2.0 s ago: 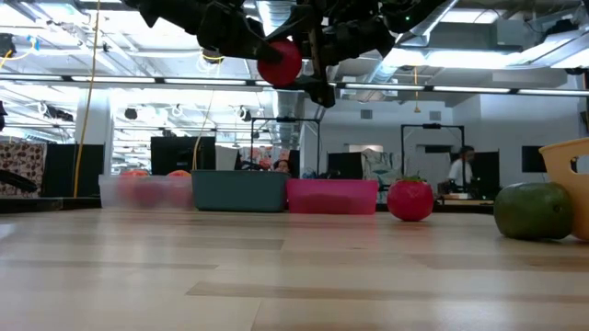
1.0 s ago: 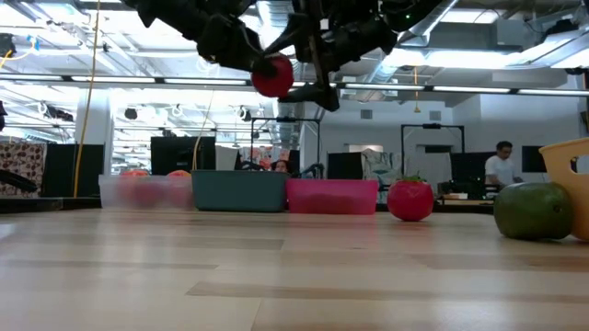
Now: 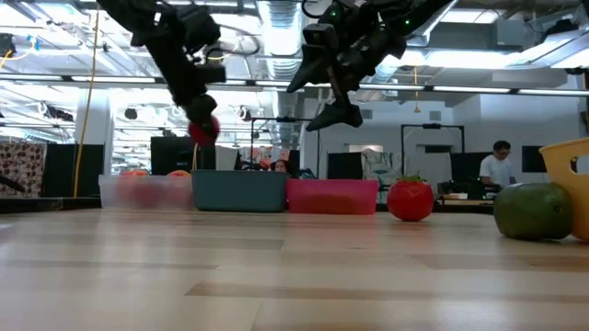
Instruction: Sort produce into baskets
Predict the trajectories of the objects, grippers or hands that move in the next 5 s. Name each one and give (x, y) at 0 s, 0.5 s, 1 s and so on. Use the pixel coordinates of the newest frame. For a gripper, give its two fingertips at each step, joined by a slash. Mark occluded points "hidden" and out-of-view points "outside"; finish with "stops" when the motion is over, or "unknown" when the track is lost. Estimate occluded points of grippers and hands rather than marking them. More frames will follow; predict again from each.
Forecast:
red tomato: (203, 130) (163, 145) (160, 152) (157, 159) (154, 165) stops
robot's left gripper: (208, 125)/(214, 134) (162, 142)/(175, 149) (157, 150)/(171, 155) (154, 149)/(169, 155) (153, 149)/(171, 155) (155, 148)/(173, 154) (162, 148)/(180, 152) stops
robot's right gripper: (288, 90)/(307, 130) (285, 84)/(303, 126) (285, 82)/(302, 125) (285, 82)/(302, 125) (285, 82)/(302, 125) (321, 109)/(344, 135) (380, 142)/(399, 146) (395, 170)/(412, 171) (398, 190)/(415, 190) (399, 198)/(415, 198) (403, 199)/(416, 198)

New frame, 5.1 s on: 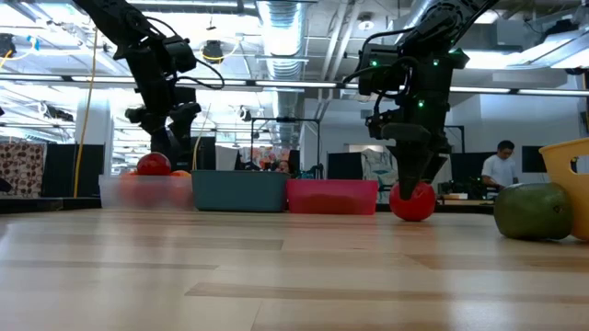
red tomato: (412, 200) (350, 150) (327, 118) (304, 86) (282, 53) (282, 53) (281, 55) (259, 86) (221, 122) (178, 144) (171, 146)
robot's left gripper: (169, 149)/(187, 151) (230, 122)/(238, 111) (274, 84)/(268, 81) (287, 66)/(282, 68) (290, 56)/(289, 58) (289, 56)/(290, 58) (288, 59)/(288, 62) (283, 71)/(282, 74) (223, 126)/(223, 136) (181, 144)/(180, 154) (172, 149)/(173, 156)
robot's right gripper: (403, 198)/(416, 198) (342, 143)/(362, 158) (297, 73)/(314, 108) (285, 48)/(297, 86) (279, 32)/(288, 71) (279, 31)/(288, 72) (278, 28)/(287, 72) (277, 28)/(289, 77) (294, 62)/(313, 106) stops

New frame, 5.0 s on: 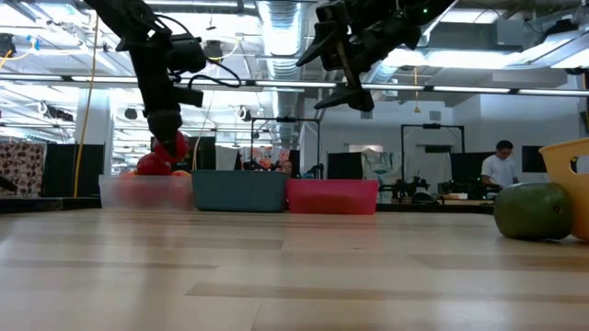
red tomato: (171, 146) (171, 152) (171, 165) stops
robot's left gripper: (172, 149)/(173, 156) (172, 148)/(175, 156) (171, 145)/(175, 153) (190, 87)/(191, 70) (180, 70)/(179, 57) (170, 58)/(170, 58) (156, 70)/(156, 70) (156, 80)/(156, 80) (158, 82)/(158, 82) (161, 87)/(161, 87) (161, 87)/(161, 87)
robot's right gripper: (297, 64)/(314, 107) (297, 64)/(314, 108) (297, 64)/(314, 108) (298, 65)/(316, 109) (319, 78)/(332, 120) (346, 82)/(358, 126) (405, 100)/(405, 135) (435, 97)/(421, 127) (488, 107)/(458, 131) (490, 144)/(473, 154) (520, 143)/(466, 153)

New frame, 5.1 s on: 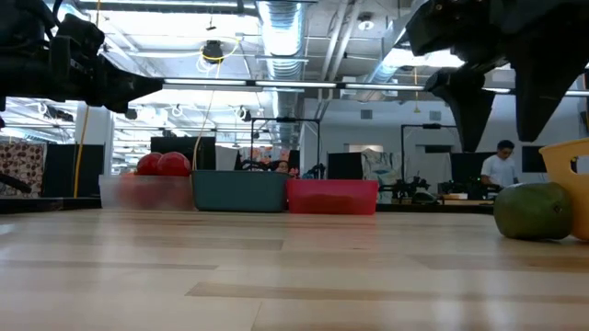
green avocado: (534, 211) (534, 211) (533, 212) (533, 212) (532, 212) (532, 212) (532, 212) (531, 209) (526, 189) (549, 152) (572, 116)
robot's right gripper: (524, 142)/(467, 153) (549, 194)/(482, 191) (557, 197)/(489, 192) (537, 194)/(493, 194) (533, 193)/(496, 194) (543, 199)/(504, 197) (543, 203)/(503, 201) (547, 224)/(509, 218) (535, 190)/(501, 191) (525, 132)/(494, 143) outside/(546, 118)

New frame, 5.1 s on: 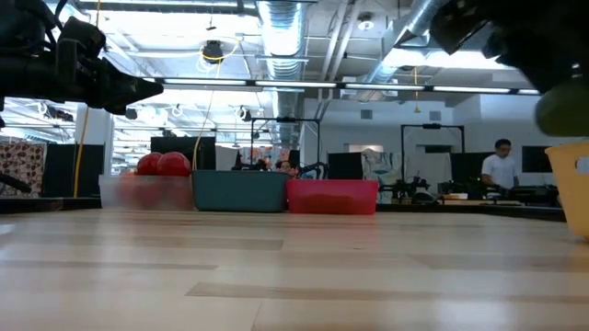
robot's right gripper: outside/(562, 113) outside outside outside/(570, 78) (484, 63)/(468, 79) (462, 75)/(452, 92) (469, 74)/(463, 82) (473, 78)/(470, 81) (466, 85)/(463, 87) (463, 89)/(461, 92) (463, 90)/(461, 93)

